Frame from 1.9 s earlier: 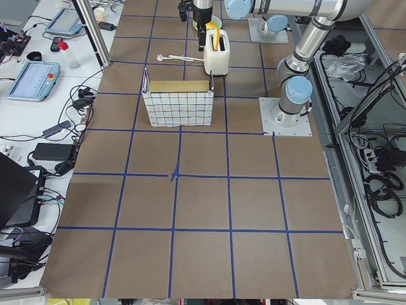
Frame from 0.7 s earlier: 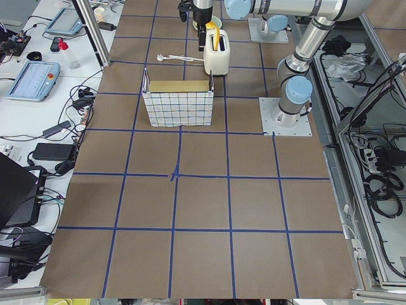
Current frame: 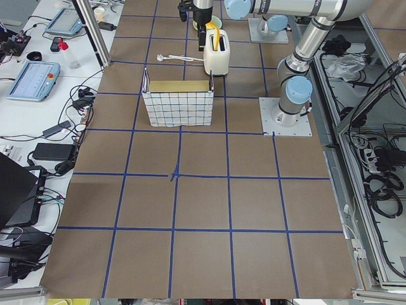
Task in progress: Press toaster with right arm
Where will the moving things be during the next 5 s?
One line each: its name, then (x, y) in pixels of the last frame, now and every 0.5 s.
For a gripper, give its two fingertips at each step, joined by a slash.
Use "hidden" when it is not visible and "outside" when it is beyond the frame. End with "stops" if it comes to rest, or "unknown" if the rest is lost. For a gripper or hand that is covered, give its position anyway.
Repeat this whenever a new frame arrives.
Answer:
right gripper: (203, 17)/(203, 16) (204, 18)/(204, 17) (206, 20)/(206, 19) (207, 21)/(207, 20) (209, 23)/(209, 22) (210, 25)/(210, 24) (212, 26)/(212, 25) (213, 28)/(213, 27) (214, 29)/(214, 28) (214, 32)/(214, 30) (214, 35)/(214, 34)

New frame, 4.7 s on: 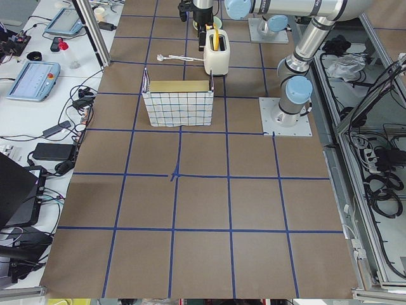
right gripper: (214, 32)/(214, 31) (214, 36)/(214, 35) (214, 41)/(214, 39) (212, 36)/(212, 34) (209, 26)/(209, 25) (207, 23)/(207, 22) (205, 20)/(205, 19) (203, 17)/(203, 16) stops

